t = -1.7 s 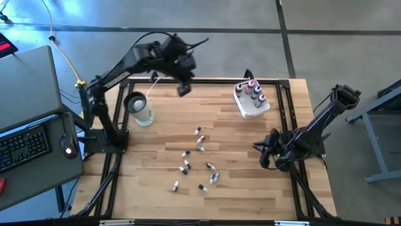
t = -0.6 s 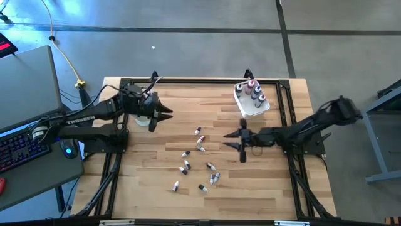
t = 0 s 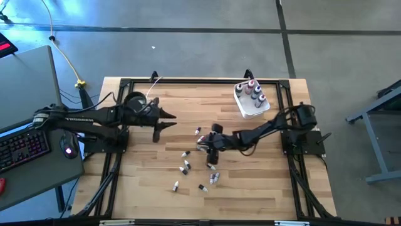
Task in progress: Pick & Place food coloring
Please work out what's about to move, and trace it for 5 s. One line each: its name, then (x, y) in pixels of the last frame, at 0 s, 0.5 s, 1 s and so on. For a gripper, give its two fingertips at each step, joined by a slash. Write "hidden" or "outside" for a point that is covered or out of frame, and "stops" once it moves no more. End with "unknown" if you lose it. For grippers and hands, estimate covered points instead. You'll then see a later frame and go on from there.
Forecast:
robot's right gripper: (200, 147)/(201, 142) (201, 150)/(201, 146) (202, 149)/(202, 147) (237, 106)/(239, 104) (246, 104)/(248, 102) (242, 102)/(245, 99) (217, 128)/(218, 124) (208, 168)/(209, 164) (210, 168)/(211, 164) (212, 155)/(212, 152) (245, 105)/(247, 103)

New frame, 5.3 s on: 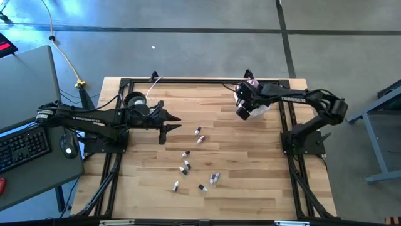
small red food coloring bottle: (200, 139) (200, 139) (200, 139) (200, 139) (200, 139) (202, 139) (212, 123) (228, 98) stops
robot's left gripper: (181, 120)/(182, 125) (181, 120)/(182, 125) (182, 122)/(183, 127) (185, 120)/(186, 125) (185, 120)/(185, 124) (185, 121)/(186, 125) (185, 121)/(186, 125) (185, 121)/(186, 126) (185, 121)/(185, 126) (192, 125)/(194, 128) (198, 126)/(201, 129)
robot's right gripper: (246, 106)/(247, 105) (245, 107)/(247, 103) (224, 116)/(225, 112) (206, 138)/(206, 133) (199, 143)/(198, 138) (204, 141)/(203, 137) (202, 131)/(203, 129) (243, 93)/(244, 92) (230, 105)/(232, 102) (219, 124)/(221, 120) (238, 123)/(240, 119)

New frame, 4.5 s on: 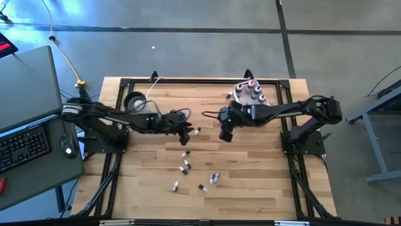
small purple food coloring bottle: (198, 131) hidden hidden hidden hidden hidden hidden hidden (239, 107) stops
robot's left gripper: (192, 125)/(194, 128) (198, 126)/(201, 129) (197, 128)/(200, 131) (205, 130)/(206, 132) (232, 99)/(234, 101) (244, 95)/(246, 97) (242, 95)/(245, 99) (235, 97)/(237, 101) (228, 93)/(230, 97) (222, 89)/(225, 93) (225, 93)/(227, 97)
robot's right gripper: (219, 124)/(221, 120) (238, 123)/(240, 119) (245, 136)/(247, 133) (259, 136)/(260, 135) (263, 144)/(264, 143) (262, 145)/(263, 144) (260, 140)/(261, 140) stops

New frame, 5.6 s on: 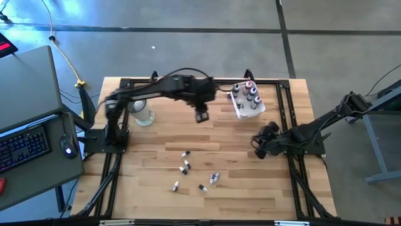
small blue food coloring bottle: (217, 177) (217, 177) (217, 177) (217, 177) (217, 178) (216, 177) (215, 166) hidden hidden (238, 97) (238, 97)
robot's left gripper: (204, 102)/(205, 107) (174, 107)/(176, 113) (169, 131)/(171, 136) (171, 134)/(173, 139) stops
robot's right gripper: (252, 138)/(253, 137) (238, 132)/(238, 131) (219, 154)/(219, 152) (217, 179)/(215, 175) (219, 180)/(217, 176) (216, 180)/(214, 177) (212, 170)/(211, 167) (235, 98)/(238, 95) (239, 102)/(239, 101) (214, 128)/(214, 125) (211, 175)/(208, 169)

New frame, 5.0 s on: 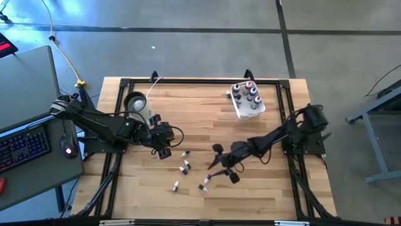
small purple food coloring bottle: (207, 179) (206, 181) (204, 174) (201, 164) (193, 159) (192, 158) (191, 157) (192, 154) hidden hidden hidden
small black food coloring bottle: (185, 154) (185, 154) (185, 154) (185, 154) (185, 153) (183, 151) (181, 149) stops
robot's right gripper: (211, 175)/(208, 169) (207, 186)/(204, 181) (205, 183)/(202, 179) (199, 167)/(197, 164) (218, 112)/(218, 111) (196, 152)/(195, 147) (188, 160)/(187, 155) (188, 156)/(188, 154) (198, 126)/(198, 124) (246, 99)/(247, 98) (243, 105)/(244, 103)

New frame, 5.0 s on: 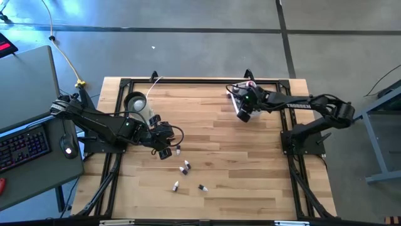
robot's right gripper: (243, 105)/(244, 103) (222, 98)/(224, 95) (220, 105)/(221, 102) (235, 102)/(236, 100) (227, 96)/(229, 94) (229, 96)/(230, 94) (221, 96)/(223, 94) (224, 91)/(227, 87) (226, 94)/(229, 90) (228, 98)/(231, 94) (228, 98)/(229, 95)

